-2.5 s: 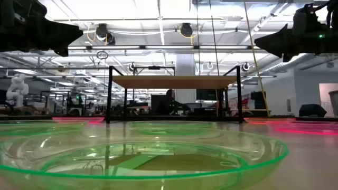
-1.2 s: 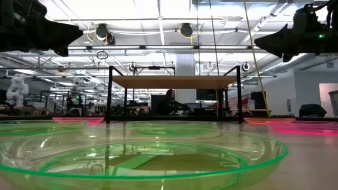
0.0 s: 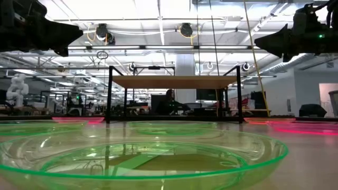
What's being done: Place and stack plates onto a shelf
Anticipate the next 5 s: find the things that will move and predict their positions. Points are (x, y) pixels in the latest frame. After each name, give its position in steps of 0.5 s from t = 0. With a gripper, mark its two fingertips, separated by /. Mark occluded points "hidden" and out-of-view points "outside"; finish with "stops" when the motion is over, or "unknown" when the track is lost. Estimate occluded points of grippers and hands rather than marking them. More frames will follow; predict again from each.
robot's right gripper: (255, 43)/(255, 46) (255, 43)/(255, 46) (255, 43)/(255, 46) (255, 43)/(255, 46) (255, 43)/(255, 46) (257, 33)/(257, 36) (257, 25)/(256, 30) (236, 49)/(236, 52) (220, 82)/(219, 85) (211, 93)/(206, 91) (218, 109)/(211, 102)

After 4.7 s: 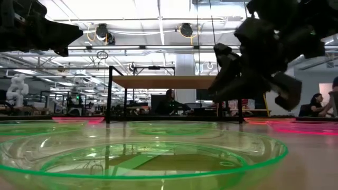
green plate: (172, 128) (172, 128) (173, 128) (171, 127) (170, 115) (171, 67) (188, 52) (198, 66) (197, 73) (196, 77) (196, 77)
robot's right gripper: (214, 100)/(207, 95) (217, 111)/(210, 105) (222, 129)/(214, 122) (212, 131)/(206, 125) (202, 119)/(202, 119) (178, 57)/(178, 57) (192, 42)/(192, 42) (192, 61)/(192, 61) (190, 75)/(190, 75) (187, 71)/(188, 69) (185, 46)/(186, 43)

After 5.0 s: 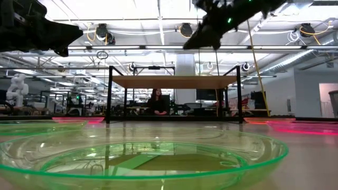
robot's left gripper: (82, 33)/(78, 30) (82, 33)/(78, 30) (82, 33)/(78, 30) (76, 5)/outside outside (90, 21)/(88, 16) (113, 22)/(110, 17) (45, 73)/(38, 70) outside (2, 119)/outside (10, 129)/outside
robot's right gripper: (185, 46)/(186, 43) (210, 32)/(209, 33) (218, 26)/(217, 27) (219, 13)/(218, 15) (218, 9)/(217, 11) (218, 8)/(217, 10) (218, 10)/(218, 12) (218, 12)/(218, 14) (218, 11)/(218, 13) (219, 17)/(219, 20) (219, 17)/(219, 20)

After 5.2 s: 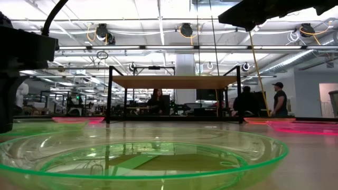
green plate: (38, 127) (89, 72) (145, 54) (176, 49) (190, 56) (196, 68) (196, 75) stops
robot's left gripper: (6, 131)/(3, 132) (58, 75)/(57, 75) (137, 51)/(137, 51) (172, 51)/(172, 51) (181, 63)/(181, 63) (184, 61)/(183, 63) (178, 43)/(177, 46) outside outside outside (132, 1)/outside
robot's right gripper: (220, 17)/(219, 21) (220, 18)/(219, 20) (228, 7)/(227, 10) (235, 6)/(234, 9) (234, 2)/(233, 5) (234, 2)/(233, 5) (235, 10)/(234, 12) (229, 30)/(227, 32) (236, 59)/(233, 60) (273, 97)/(267, 97) (315, 112)/(305, 112)

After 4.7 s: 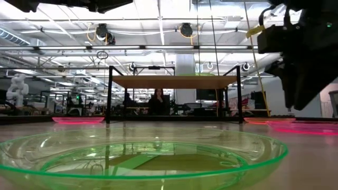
pink plate: (312, 127) (312, 127) (310, 127) (283, 117) (230, 59) (201, 39) (194, 62) (194, 73) stops
robot's left gripper: outside (132, 1)/outside (132, 2)/(132, 0) (132, 2)/(132, 0) (132, 2)/(132, 0) (132, 2)/(132, 0) (132, 2)/(132, 0) (133, 3)/(132, 1) (133, 5)/(132, 4) (132, 12)/(132, 11) (104, 72)/(106, 73)
robot's right gripper: (297, 106)/(289, 107) (318, 122)/(308, 120) (322, 132)/(313, 129) (308, 125)/(308, 125) (232, 40)/(232, 40) (195, 31)/(195, 31) (189, 53)/(189, 53) (186, 69)/(186, 68) (191, 71)/(192, 68) (196, 33)/(197, 33) (217, 18)/(217, 20)

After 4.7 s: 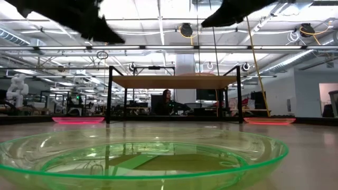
pink plate: (78, 120) (78, 120) (78, 120) (78, 120) (78, 120) (79, 120) (76, 120) (74, 97) (103, 49) (161, 26) (185, 56)
robot's left gripper: (124, 42)/(125, 41) (93, 83)/(95, 84) (81, 113)/(81, 115) (83, 116)/(83, 118) (82, 118)/(83, 120) (84, 124)/(85, 126) (81, 123)/(81, 124) (81, 105)/(81, 105) (100, 35)/(100, 35) (160, 21)/(160, 21) (187, 56)/(187, 56)
robot's right gripper: (203, 25)/(203, 26) (224, 11)/(224, 13) (227, 7)/(226, 9) (227, 8)/(226, 11) (227, 8)/(226, 11) (227, 5)/(227, 8) (228, 4)/(227, 7) (229, 2)/(229, 5) (230, 1)/(229, 5) outside/(230, 2) (231, 4)/(231, 7)

